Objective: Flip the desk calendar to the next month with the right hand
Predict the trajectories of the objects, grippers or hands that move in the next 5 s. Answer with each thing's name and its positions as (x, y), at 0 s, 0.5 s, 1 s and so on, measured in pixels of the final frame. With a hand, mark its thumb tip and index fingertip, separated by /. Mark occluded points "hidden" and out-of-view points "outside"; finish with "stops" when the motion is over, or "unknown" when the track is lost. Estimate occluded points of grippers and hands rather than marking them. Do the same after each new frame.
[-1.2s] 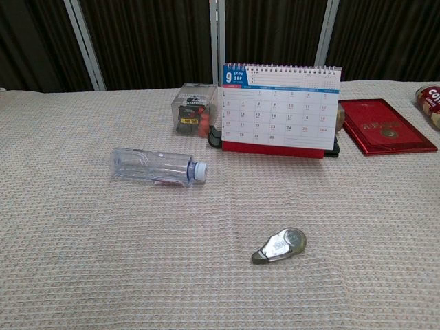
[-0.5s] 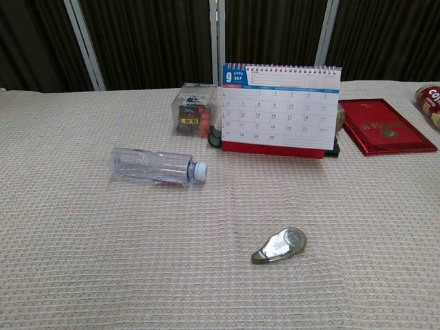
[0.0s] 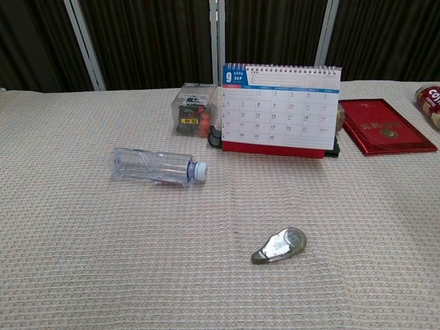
desk calendar with red base: (280, 111) (280, 111) (280, 111) (280, 111) (280, 110) (279, 110) (269, 107) (262, 103) (263, 99) stops
clear plastic box with small items: (195, 110) (195, 110) (195, 110) (195, 110) (195, 110) (195, 110) (188, 109) (184, 109) stops
long black tool: (273, 142) (273, 142) (273, 142) (273, 142) (273, 142) (273, 142) (266, 140) (260, 138) stops
black robot hand: outside (358, 122)/(379, 149) (329, 142)/(344, 163) (319, 146)/(331, 165) (313, 140)/(323, 153) (304, 132)/(312, 142) (285, 126)/(294, 132) (266, 106)/(278, 110) (271, 55)/(281, 59) (293, 2)/(292, 8) (306, 7)/(301, 27)

